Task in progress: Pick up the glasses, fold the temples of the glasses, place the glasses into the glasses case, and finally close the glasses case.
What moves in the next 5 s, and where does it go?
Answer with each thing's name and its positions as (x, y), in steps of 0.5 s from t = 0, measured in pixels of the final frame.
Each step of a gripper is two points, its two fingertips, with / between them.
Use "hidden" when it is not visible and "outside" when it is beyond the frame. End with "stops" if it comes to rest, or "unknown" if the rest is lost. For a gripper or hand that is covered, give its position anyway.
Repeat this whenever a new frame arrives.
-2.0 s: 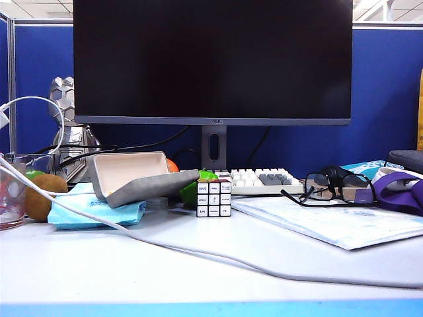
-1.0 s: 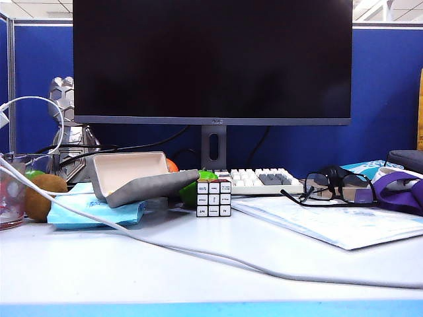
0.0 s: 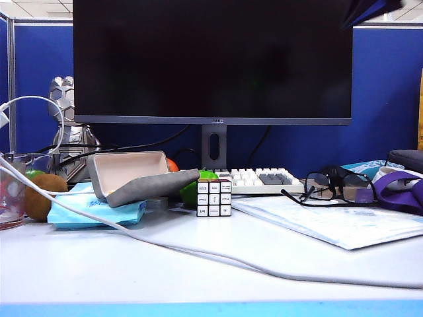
black-framed glasses: (334, 190) (334, 190) (334, 190) (334, 190) (334, 189) (319, 162) (263, 70) (218, 22) hidden hidden hidden
robot's right gripper: (345, 27)/(345, 27) (328, 109)/(334, 110) (322, 157)/(345, 153) (325, 185)/(346, 179) (330, 200)/(343, 195) (330, 192)/(333, 191) (267, 99)/(269, 101) (216, 27)/(217, 32) outside stops

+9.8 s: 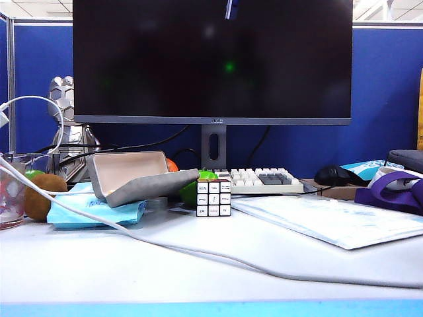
robot's right gripper: outside outside outside outside outside outside outside outside (204, 48)/(217, 80) (181, 118)/(200, 147) (175, 155)/(194, 179)

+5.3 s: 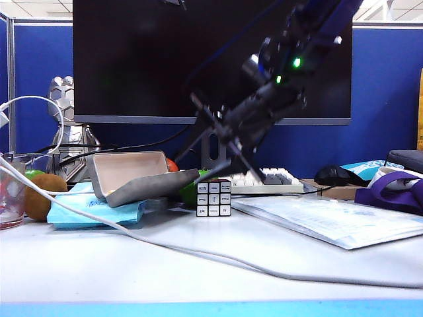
gray glasses case: (137, 179) (137, 179) (146, 185) (158, 194) (157, 195) (157, 195) (164, 200) (171, 205) (172, 205) (174, 205) (176, 205)
yellow cleaning cloth: hidden hidden hidden (169, 209) (169, 209) (170, 209) (177, 211) (185, 213) (185, 212) stops
robot's right gripper: (176, 159)/(194, 182) (175, 165)/(190, 185) (175, 172)/(182, 180) (173, 170)/(179, 177) (185, 162)/(199, 181) (153, 144)/(168, 172) (157, 153)/(162, 163) (153, 145)/(166, 168) (166, 147)/(179, 167) (156, 155)/(171, 175) (147, 171)/(153, 178)

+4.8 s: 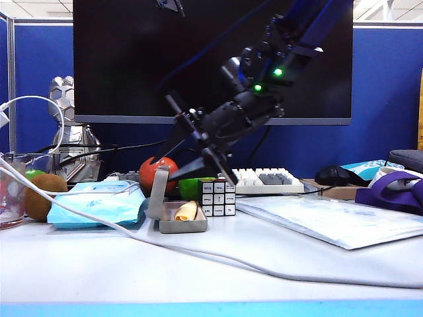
gray glasses case: (174, 205) (180, 205) (190, 192) (189, 180) (180, 174) (175, 188) (184, 179) (156, 195) (148, 194) (147, 201) (129, 195)
Rubik's cube: (217, 198) (218, 198) (227, 194) (231, 193) (228, 195) (218, 199) stops
yellow cleaning cloth: (186, 212) (190, 211) (200, 199) (200, 189) (193, 184) (187, 197) (197, 189) (172, 206) (162, 206) (158, 213) (129, 214)
robot's right gripper: (151, 164)/(165, 182) (148, 171)/(152, 176) (167, 158)/(171, 162) (167, 144)/(170, 148) (168, 146)/(171, 149) (144, 157)/(147, 161) (154, 148)/(157, 151) (129, 167)/(132, 171) (129, 166)/(132, 169) (122, 153)/(136, 173) (125, 106)/(145, 131)

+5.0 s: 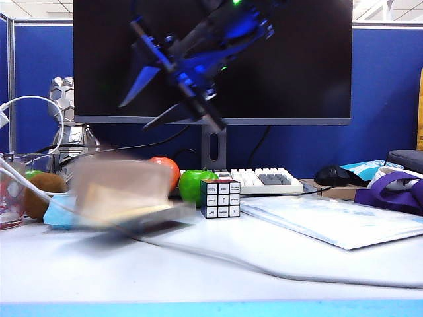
black-framed glasses: hidden hidden (135, 36) (145, 127) (130, 186) (141, 184) (151, 173) (140, 182) (129, 200) (135, 207) (137, 213)
gray glasses case: (129, 195) (133, 206) stops
yellow cleaning cloth: (129, 214) (128, 224) stops
robot's left gripper: outside outside outside (150, 105)/(151, 104) (144, 166)/(145, 166) (153, 162)/(154, 162) (160, 150)/(161, 150) (155, 159)/(156, 160) (149, 178)/(150, 179) (161, 178)/(163, 179) (158, 204)/(170, 211)
robot's right gripper: (125, 106)/(144, 131) (147, 117)/(169, 139) (186, 58)/(207, 79) (200, 25)/(222, 47) (201, 17)/(223, 39) (200, 16)/(221, 38) (212, 19)/(233, 41) (211, 18)/(231, 40) (206, 13)/(226, 37) (204, 10)/(223, 35) (204, 10)/(223, 35)

